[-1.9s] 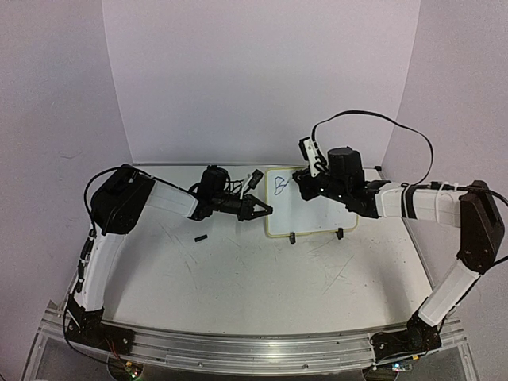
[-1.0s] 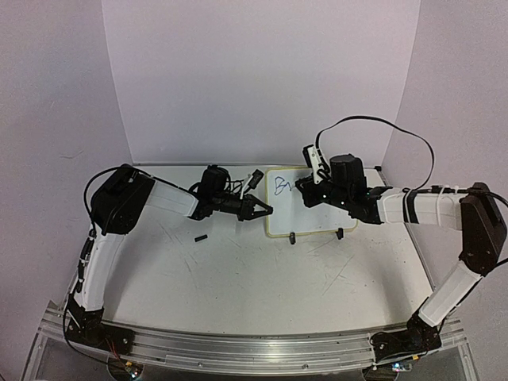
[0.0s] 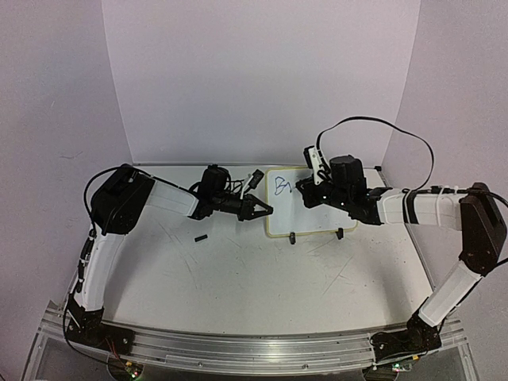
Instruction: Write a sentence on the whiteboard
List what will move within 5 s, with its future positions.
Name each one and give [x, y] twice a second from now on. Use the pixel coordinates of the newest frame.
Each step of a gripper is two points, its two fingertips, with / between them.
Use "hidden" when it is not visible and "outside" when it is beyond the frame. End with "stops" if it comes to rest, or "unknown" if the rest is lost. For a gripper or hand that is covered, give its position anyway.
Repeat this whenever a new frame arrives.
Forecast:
marker pen: [297, 185] [303, 181] [309, 177] [312, 178] [313, 179] [309, 178] [308, 179] [308, 183] [310, 184] [313, 183] [313, 180]
right gripper: [296, 183]/[297, 187] [302, 179]/[303, 182] [308, 175]/[309, 178] [311, 176]/[312, 180] [312, 178]/[313, 181] [309, 177]/[309, 180] [307, 177]/[308, 181] [307, 181]/[308, 184] [309, 183]/[310, 186] [312, 181]/[313, 184] [312, 179]/[313, 182]

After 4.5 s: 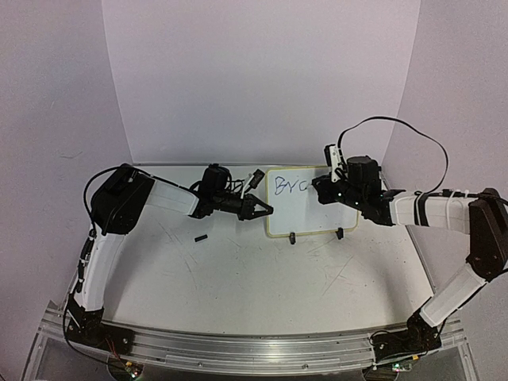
marker pen: [313, 183] [313, 180] [313, 178] [315, 175] [316, 173] [317, 171] [320, 174] [320, 175] [318, 175] [320, 181] [321, 185]
right gripper: [312, 181]/[313, 184] [312, 179]/[313, 182] [313, 176]/[313, 179] [314, 174]/[315, 177] [315, 171]/[316, 175] [317, 169]/[317, 172] [320, 172]/[320, 176] [319, 174]/[320, 177] [317, 174]/[318, 177] [319, 179]/[320, 182] [321, 183]/[321, 187]

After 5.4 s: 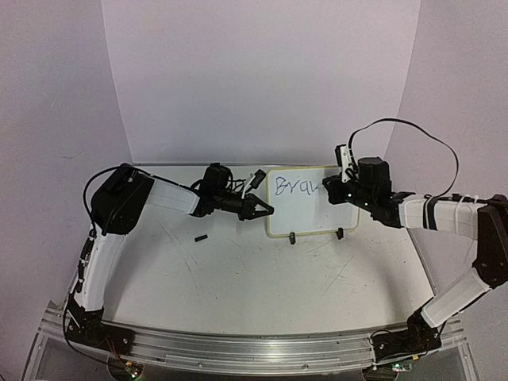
marker pen: [324, 182] [327, 175] [328, 176] [327, 180] [328, 180] [332, 179] [333, 177] [330, 178] [328, 180] [331, 183] [337, 179]
right gripper: [323, 180]/[324, 183] [326, 173]/[327, 177] [327, 174]/[328, 177] [326, 179]/[327, 182] [327, 179]/[328, 182] [332, 177]/[332, 180] [332, 176]/[333, 179] [329, 176]/[330, 180] [327, 178]/[328, 181] [330, 181]/[331, 184] [337, 177]/[337, 180]

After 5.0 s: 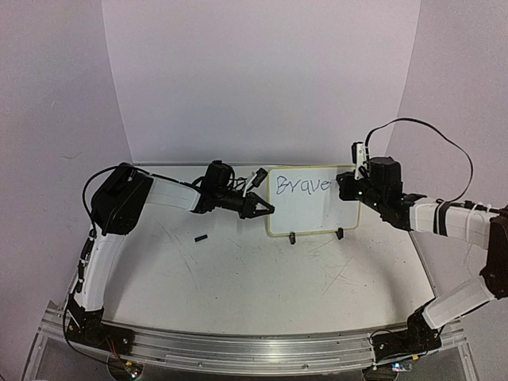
marker pen: [337, 179] [338, 183] [338, 186] [337, 186] [340, 177] [339, 177] [338, 182] [338, 183] [338, 185] [340, 181] [324, 187]
right gripper: [337, 177]/[337, 180] [337, 181]/[338, 184] [338, 184]/[338, 187] [336, 185]/[337, 188] [339, 175]/[340, 178] [339, 175]/[339, 178] [337, 180]/[338, 183] [337, 181]/[338, 185] [337, 184]/[338, 187] [339, 179]/[340, 182] [323, 185]/[324, 188]

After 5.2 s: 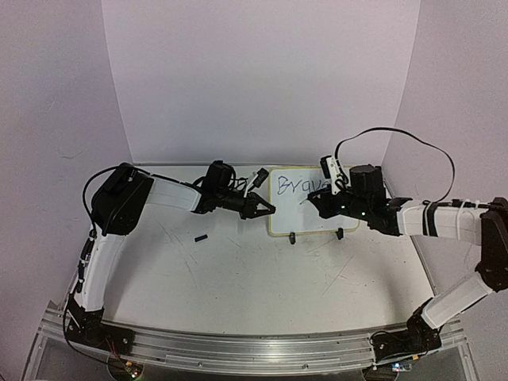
marker pen: [309, 198] [291, 197] [281, 196] [286, 194] [287, 196] [288, 204] [288, 202] [287, 195] [286, 198] [286, 202] [288, 214]
right gripper: [308, 195]/[309, 199] [291, 195]/[291, 198] [280, 194]/[281, 198] [284, 193]/[286, 196] [285, 194]/[287, 198] [286, 203]/[288, 206] [287, 200]/[288, 203] [286, 194]/[287, 197] [284, 196]/[286, 199] [284, 200]/[286, 203] [286, 213]/[288, 216]

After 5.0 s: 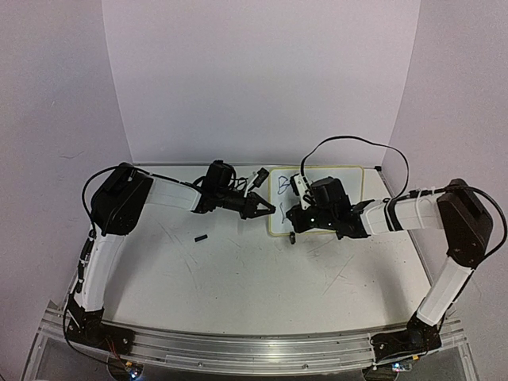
marker pen: [287, 215] [294, 204] [294, 202] [290, 206] [293, 208] [300, 204] [299, 206] [300, 206] [305, 203] [301, 204] [298, 206]
right gripper: [286, 214]/[287, 217] [292, 202]/[294, 205] [292, 200]/[294, 203] [288, 204]/[290, 208] [291, 206]/[293, 210] [298, 203]/[300, 206] [298, 205]/[299, 208] [298, 204]/[300, 207] [303, 201]/[305, 204] [300, 202]/[301, 205] [297, 205]/[298, 208]

